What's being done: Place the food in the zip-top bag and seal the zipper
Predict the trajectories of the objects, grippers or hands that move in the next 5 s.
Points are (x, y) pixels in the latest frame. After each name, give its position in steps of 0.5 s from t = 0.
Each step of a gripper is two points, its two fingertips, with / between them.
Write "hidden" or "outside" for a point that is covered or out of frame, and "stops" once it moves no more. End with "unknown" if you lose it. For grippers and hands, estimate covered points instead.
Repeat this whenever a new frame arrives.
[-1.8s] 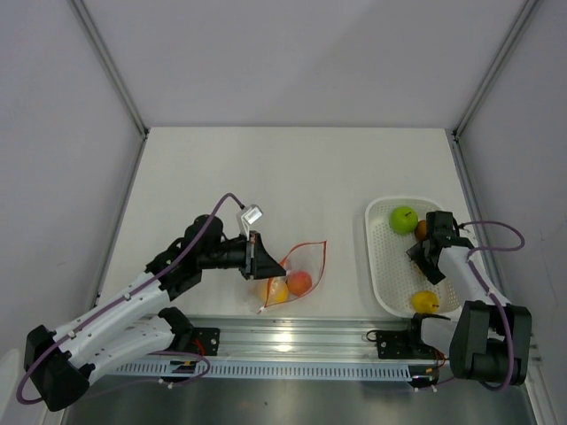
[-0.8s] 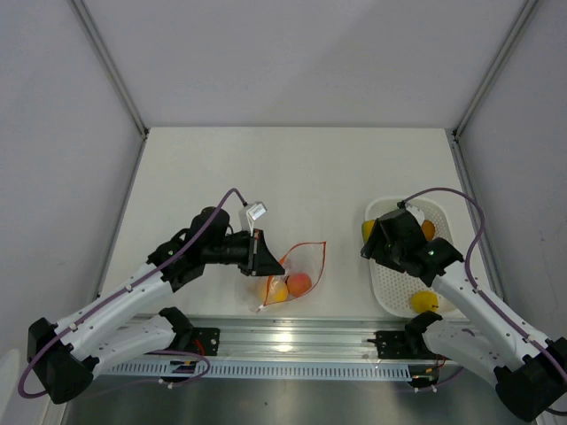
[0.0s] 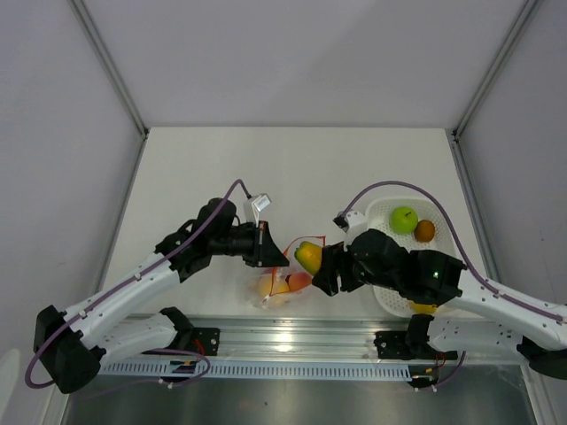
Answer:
yellow-green mango: (310, 258) (298, 259) (295, 265) (288, 271) (285, 275) (286, 278) (288, 280) (290, 282) stops
yellow pear: (424, 302) (424, 302) (424, 302) (424, 302) (424, 302) (424, 302) (424, 302) (424, 302) (423, 302) (419, 300) (408, 292)
robot's right gripper: (314, 279)/(333, 271) (305, 281)/(325, 272) (305, 288)/(325, 279) (297, 284)/(323, 274) (297, 277)/(328, 267) (338, 250)/(369, 254) (399, 250)/(425, 275) (420, 275)/(440, 302) (421, 279)/(440, 304) (416, 282)/(434, 302) (419, 288)/(421, 290)

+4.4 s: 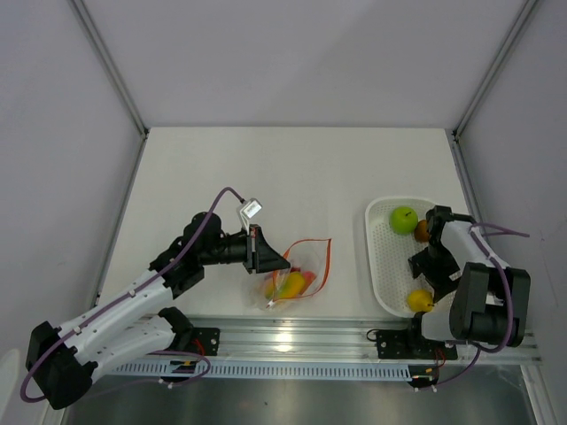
yellow pear: (421, 301) (409, 293) (408, 292) (408, 292) (408, 292) (407, 291) (404, 290) (394, 280) (376, 252) (343, 246) (311, 258)
robot's right gripper: (418, 279)/(436, 301) (418, 288)/(424, 294) (418, 272)/(418, 272) (401, 257)/(422, 271) (390, 269)/(410, 289) (401, 273)/(420, 298) (403, 277)/(416, 293) (408, 277)/(412, 281) (392, 238)/(397, 241) (331, 235)/(335, 234) (309, 246)/(313, 243)

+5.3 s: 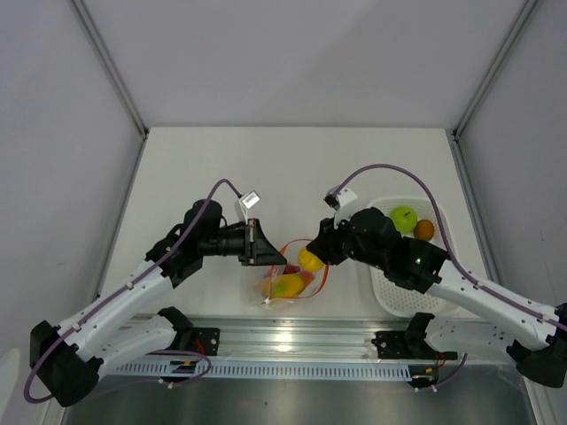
yellow pear: (311, 259) (303, 263) (304, 265) (302, 268) (302, 270) (302, 270) (302, 270) (302, 270) (302, 272) (308, 274) (312, 274)
brown kiwi: (423, 230) (423, 230) (423, 230) hidden (423, 230) (423, 230) (423, 230) (423, 230) (424, 229) (402, 235) (338, 236)
robot's right gripper: (309, 245)/(313, 243) (291, 250)/(317, 234) (324, 219)/(356, 216) (398, 214)/(422, 236) (422, 230)/(429, 259) (424, 222)/(428, 250) (426, 220)/(429, 247) (424, 222)/(427, 242) (426, 219)/(429, 238) (399, 228)/(410, 243) (329, 233)/(343, 234)

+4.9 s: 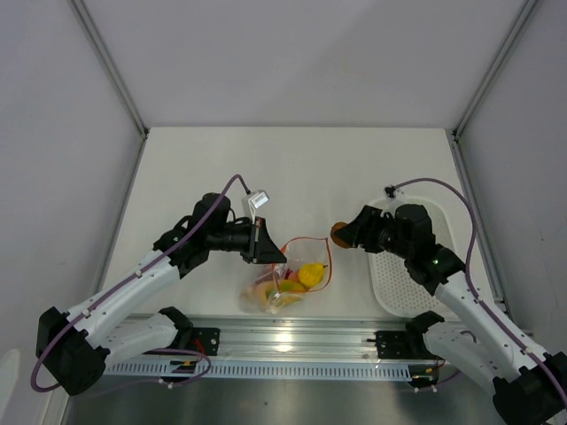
brown kiwi: (342, 235) (303, 246) (303, 277) stops
green apple: hidden (402, 220) (402, 220) (402, 220) hidden (402, 220) (403, 220) (405, 223) (404, 222) (407, 219) (377, 221)
robot's right gripper: (336, 233)/(351, 236) (299, 249)/(311, 241) (289, 257)/(310, 243) (299, 243)/(325, 234) (368, 210)/(398, 223) (409, 217)/(431, 240) (403, 208)/(424, 230) (398, 211)/(417, 232) (397, 212)/(414, 231) (402, 209)/(420, 228) (371, 211)/(390, 221)

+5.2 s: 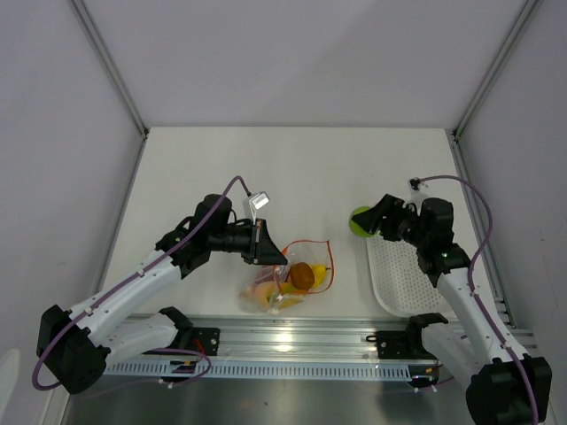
clear zip-top bag with orange zipper: (289, 276) (289, 276) (290, 276) (291, 277) (293, 276) (293, 276) (294, 276) (298, 274) (302, 273) (301, 277) (298, 277)
yellow-green mango: (291, 293) (291, 293) (291, 294) (293, 296) (295, 296) (295, 296) (295, 296) (298, 297) (300, 297) stops
yellow pear: (315, 275) (315, 275) (315, 277) (317, 277) (320, 275) (320, 275) (321, 275) (321, 270) (322, 265) (313, 262) (302, 257)
green apple: (363, 221) (323, 241) (312, 258) (304, 267) (306, 268) (306, 269) (305, 270) (303, 272) (300, 274) (295, 275) (290, 274)
yellow-orange round fruit: (268, 293) (268, 293) (270, 293) (273, 293) (275, 294) (275, 293) (276, 293) (282, 291) (288, 289) (291, 300) (288, 302)
robot's right gripper: (354, 218)/(372, 222) (314, 246)/(328, 235) (303, 270)/(313, 253) (296, 277)/(306, 258) (301, 265)/(317, 245) (319, 243)/(346, 232) (324, 256)/(343, 250) (329, 258)/(331, 257) (331, 249)/(331, 249) (324, 254)/(324, 254) (325, 241)/(325, 241)

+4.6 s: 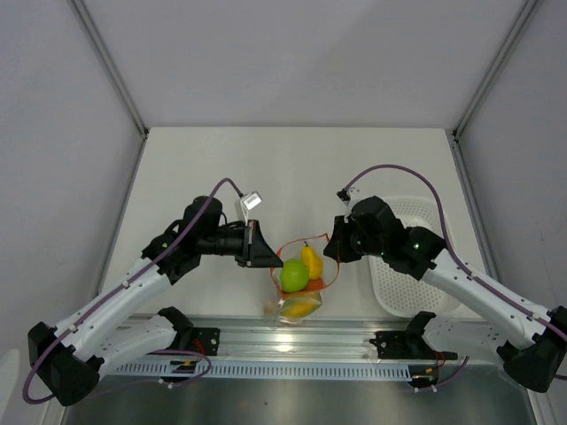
clear zip-top bag with orange zipper: (300, 279) (297, 276) (288, 272) (280, 272) (278, 274) (278, 274) (279, 274) (293, 274) (304, 278) (303, 291) (305, 300)
yellow-green mango: (300, 306) (302, 299) (297, 289) (292, 286) (292, 287) (291, 288) (291, 288) (306, 285) (317, 286) (316, 297) (321, 302)
yellow pear: (311, 261) (298, 255) (279, 254) (264, 266) (260, 270) (260, 270) (259, 270) (272, 267) (282, 271) (281, 291) (282, 307)
brown kiwi: hidden hidden hidden (261, 286) (263, 290) (263, 290) (264, 291) (283, 291) (298, 297) (299, 312) (306, 323)
green apple: (293, 275) (288, 273) (279, 268) (271, 266) (268, 269) (268, 269) (269, 268) (283, 266) (292, 271) (288, 288) (289, 300)
yellow-orange round fruit: (291, 304) (287, 302) (280, 298) (282, 299) (285, 302) (285, 302) (287, 301) (310, 297) (327, 298) (328, 310) (336, 315)
red-orange peach: (312, 284) (305, 278) (292, 268) (282, 269) (281, 272) (281, 272) hidden hidden hidden hidden hidden
robot's left gripper: (283, 263)/(283, 263) (282, 269)/(282, 269) (283, 262)/(283, 262) (277, 263)/(277, 263) (279, 259)/(279, 259) (280, 258)/(280, 258) (279, 257)/(279, 257) (257, 243)/(273, 250) (272, 235)/(272, 271) (307, 245)/(296, 286) (319, 254)/(308, 283)
robot's right gripper: (325, 252)/(325, 252) (322, 250)/(322, 250) (287, 235)/(287, 235) (259, 232)/(278, 224) (300, 247)/(315, 237) (292, 295)/(305, 283) (297, 281)/(297, 280) (307, 266)/(307, 265) (311, 267)/(312, 266) (313, 283)/(313, 282) (317, 286)/(317, 285)

